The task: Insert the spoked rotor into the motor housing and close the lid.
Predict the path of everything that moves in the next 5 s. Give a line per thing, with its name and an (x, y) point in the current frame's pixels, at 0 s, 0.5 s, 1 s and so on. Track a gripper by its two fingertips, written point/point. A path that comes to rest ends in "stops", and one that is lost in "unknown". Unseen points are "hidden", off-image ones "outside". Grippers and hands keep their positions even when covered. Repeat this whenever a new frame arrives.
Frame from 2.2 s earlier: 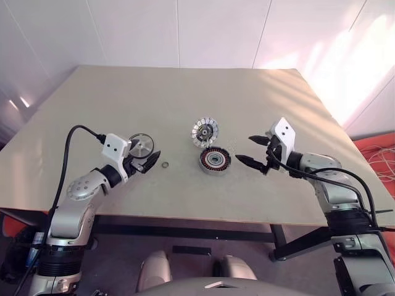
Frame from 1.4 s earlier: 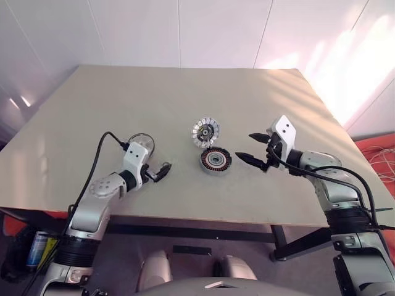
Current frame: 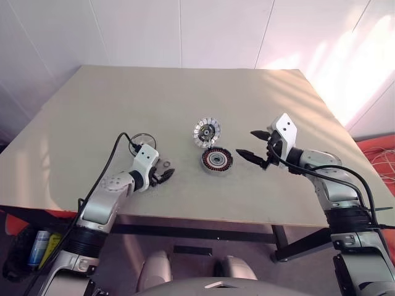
small metal ring: (167, 164) (167, 164) (169, 165) (169, 164) (170, 164) (177, 163) (192, 155) (207, 151) (218, 156) (222, 159) (224, 161)
left gripper: (175, 169)/(159, 158) (174, 168)/(162, 159) (176, 168)/(164, 159) (175, 167)/(166, 160) (172, 165)/(170, 162) (180, 164)/(177, 161) (195, 156)/(192, 153) (209, 152)/(207, 149) (220, 156)/(217, 153) (225, 160)/(222, 156) (228, 161)/(223, 156)

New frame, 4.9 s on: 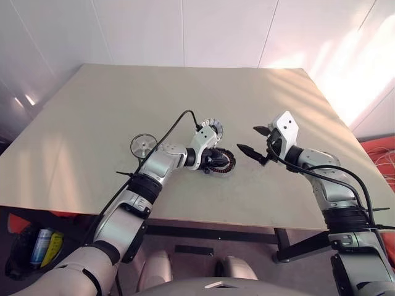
left gripper: (228, 162)/(225, 158) (216, 157)/(207, 147) (184, 154)/(174, 146) (173, 155)/(163, 148) (172, 157)/(162, 150) (172, 158)/(160, 152) (171, 158)/(159, 152) (170, 156)/(158, 151) (168, 155)/(157, 150) stops
right gripper: (236, 144)/(253, 128) (235, 147)/(250, 130) (230, 157)/(243, 138) (226, 158)/(237, 143) (225, 156)/(231, 147) (224, 154)/(226, 151) (222, 156)/(223, 153) (219, 158)/(221, 155) (217, 159)/(218, 156) (220, 156)/(222, 153) (229, 156)/(230, 154)

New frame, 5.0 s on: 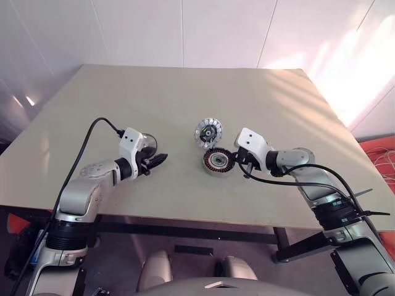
right gripper: (229, 156)/(230, 154) (226, 160)/(228, 157) (221, 160)/(222, 157) (217, 153)/(218, 150) (216, 160)/(217, 158) (216, 160)/(217, 158) (215, 160)/(217, 158) (214, 159)/(216, 156) (213, 154)/(214, 151) (214, 151)/(215, 148) (218, 149)/(219, 146)

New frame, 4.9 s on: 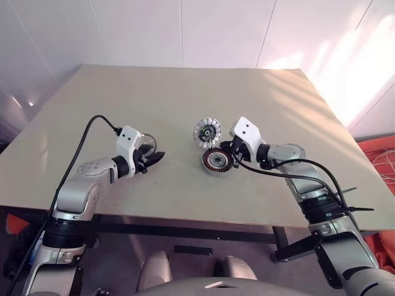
left gripper: (165, 152)/(153, 146) (165, 152)/(153, 146) (165, 152)/(153, 146) (165, 152)/(153, 146) (165, 152)/(152, 146) (161, 155)/(148, 149) (157, 157)/(144, 152) (143, 156)/(130, 154) (133, 151)/(119, 153) (143, 150)/(130, 152) (152, 149)/(141, 150)
right gripper: (219, 146)/(220, 143) (215, 160)/(216, 157) (215, 155)/(216, 152) (215, 150)/(216, 147) (215, 147)/(217, 144) (217, 144)/(219, 141) (219, 141)/(221, 139) stops

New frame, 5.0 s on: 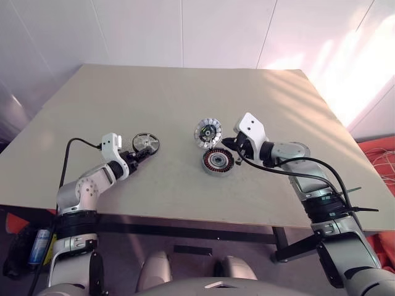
spoked rotor: (146, 144) (144, 143) (143, 143) (144, 143) (146, 141) (147, 141) (151, 142) (157, 138) (167, 140) (169, 142) (173, 140)
left gripper: (152, 149)/(141, 150) (152, 148)/(145, 145) (150, 145)/(145, 143) (144, 144)/(141, 142) (142, 143)/(140, 142) (144, 143)/(142, 141) (148, 144)/(146, 142) (152, 140)/(150, 138) (161, 142)/(159, 140) (163, 144)/(160, 142) (167, 141)/(164, 139)
right gripper: (221, 142)/(222, 139) (221, 142)/(222, 139) (221, 142)/(222, 139) (221, 142)/(223, 139) (222, 142)/(223, 139) (222, 142)/(223, 139) (222, 142)/(223, 139) (226, 152)/(228, 149) (214, 155)/(215, 153) (213, 158)/(214, 156) (222, 151)/(223, 148)

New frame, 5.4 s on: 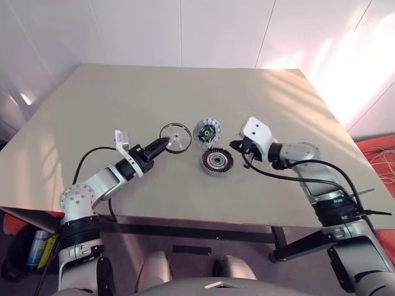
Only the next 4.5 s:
spoked rotor: (175, 138) (187, 133) (204, 141) (218, 150) (221, 157) (221, 156) (221, 157) stops
left gripper: (170, 139)/(167, 138) (180, 134)/(178, 132) (197, 142)/(195, 139) (211, 150)/(209, 148) (216, 155)/(215, 153) (216, 155)/(214, 152) (215, 156)/(214, 152) (202, 155)/(203, 150) (185, 149)/(188, 144) (177, 147)/(180, 142)
right gripper: (229, 145)/(230, 142) (241, 143)/(242, 140) (247, 144)/(248, 142) (249, 143)/(250, 141) (248, 142)/(249, 140) (249, 142)/(250, 139) (248, 141)/(250, 138) (246, 139)/(247, 136) (235, 141)/(236, 138) (222, 153)/(223, 150)

